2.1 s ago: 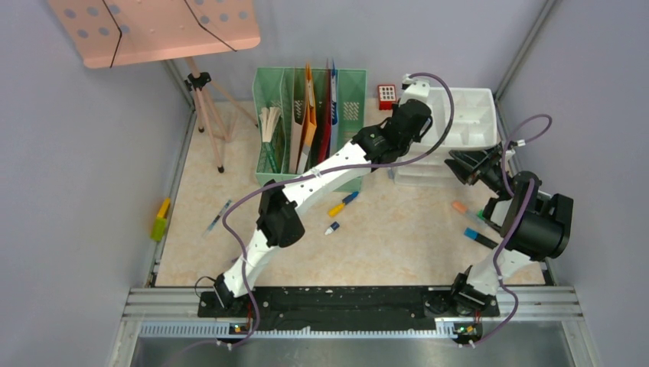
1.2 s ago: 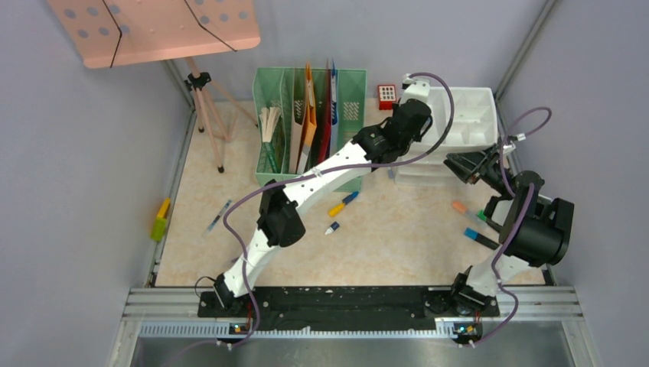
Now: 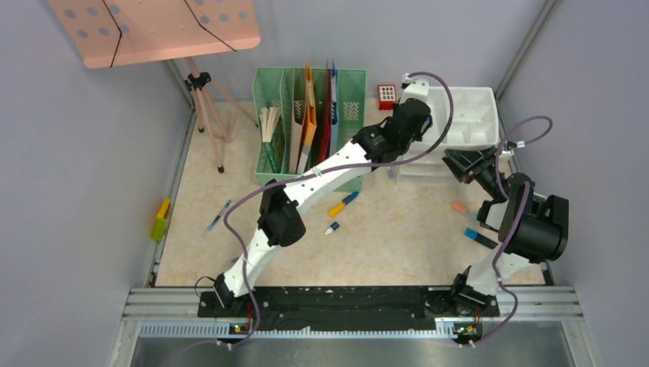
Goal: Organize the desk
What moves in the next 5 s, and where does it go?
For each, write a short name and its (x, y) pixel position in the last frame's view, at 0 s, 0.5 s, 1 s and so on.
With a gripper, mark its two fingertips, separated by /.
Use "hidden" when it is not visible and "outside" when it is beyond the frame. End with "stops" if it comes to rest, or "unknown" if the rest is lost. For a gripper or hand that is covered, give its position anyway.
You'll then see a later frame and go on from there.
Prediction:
robot's left gripper: (411, 122)/(416, 123) (410, 121)/(415, 122) (410, 120)/(415, 121) (410, 120)/(415, 121) (405, 118)/(410, 119) (405, 117)/(408, 118) (413, 122)/(417, 123) (415, 122)/(418, 123) (412, 119)/(415, 121) (395, 110)/(421, 119) (402, 129)/(429, 139)
robot's right gripper: (446, 149)/(444, 155) (445, 147)/(441, 154) (445, 147)/(441, 154) (443, 148)/(439, 154) (439, 150)/(435, 155) (438, 155)/(436, 159) (452, 156)/(461, 157) (470, 181)/(488, 180) (486, 171)/(507, 168) (495, 148)/(516, 148) (496, 135)/(513, 139)

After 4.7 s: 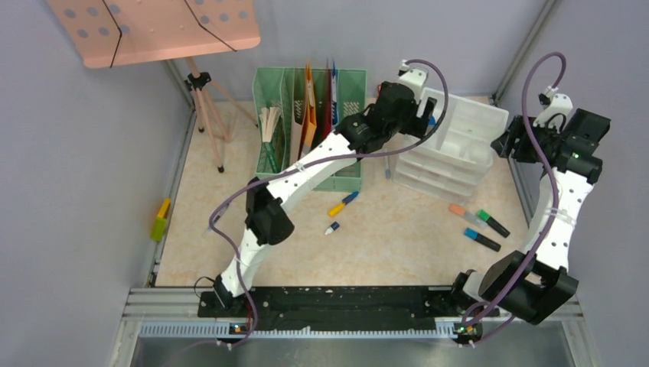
robot's left gripper: (397, 110)/(426, 120) (412, 162)/(433, 169) (429, 190)/(443, 190) (430, 177)/(441, 177) (437, 167)/(449, 164) (442, 163)/(454, 159) (446, 165)/(455, 157) (451, 165)/(458, 158) (438, 169)/(445, 160) (426, 169)/(434, 161) (429, 168)/(437, 160)
robot's right gripper: (494, 143)/(513, 145) (497, 133)/(511, 136) (494, 132)/(499, 134) (495, 135)/(498, 136) (497, 135)/(500, 137) (498, 135)/(501, 136) (497, 135)/(501, 136) (496, 134)/(500, 135) (491, 133)/(494, 135) (485, 139)/(488, 141) (485, 146)/(487, 148)

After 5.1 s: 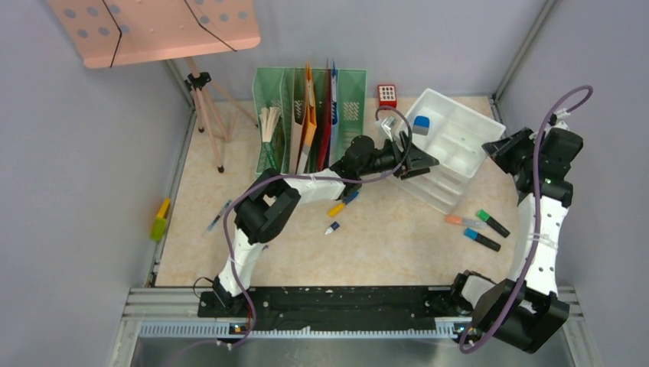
robot's left gripper: (429, 169)/(438, 161) (425, 174)/(433, 167) (425, 169)/(434, 161) (428, 169)/(435, 159) (429, 169)/(435, 158) (428, 172)/(432, 163) (425, 178)/(428, 170) (428, 183)/(430, 177) (420, 184)/(432, 184) (406, 156)/(418, 176) (406, 168)/(407, 193)

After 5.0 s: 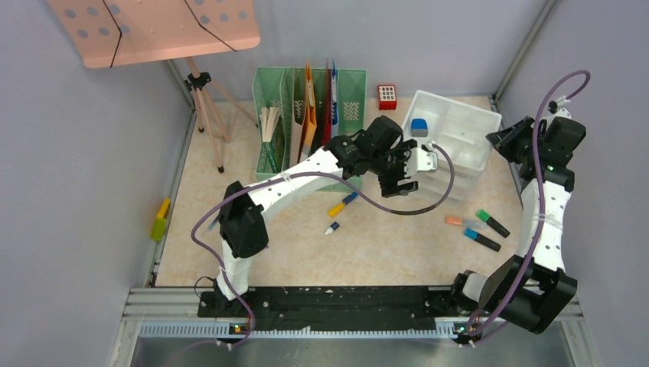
robot's left gripper: (406, 168)/(407, 194) (412, 165)/(409, 191) (415, 162)/(410, 189) (417, 161)/(412, 188) (418, 160)/(412, 186) (419, 163)/(410, 188) (418, 171)/(411, 190) (416, 183)/(409, 199) (421, 172)/(416, 200) (423, 144)/(427, 179) (391, 120)/(404, 156)
robot's right gripper: (490, 136)/(492, 138) (489, 136)/(491, 138) (489, 136)/(491, 138) (489, 136)/(491, 138) (489, 136)/(491, 138) (489, 136)/(491, 138) (489, 136)/(491, 137) (489, 133)/(491, 135) (490, 124)/(492, 126) (488, 115)/(504, 125) (526, 128)/(553, 137)

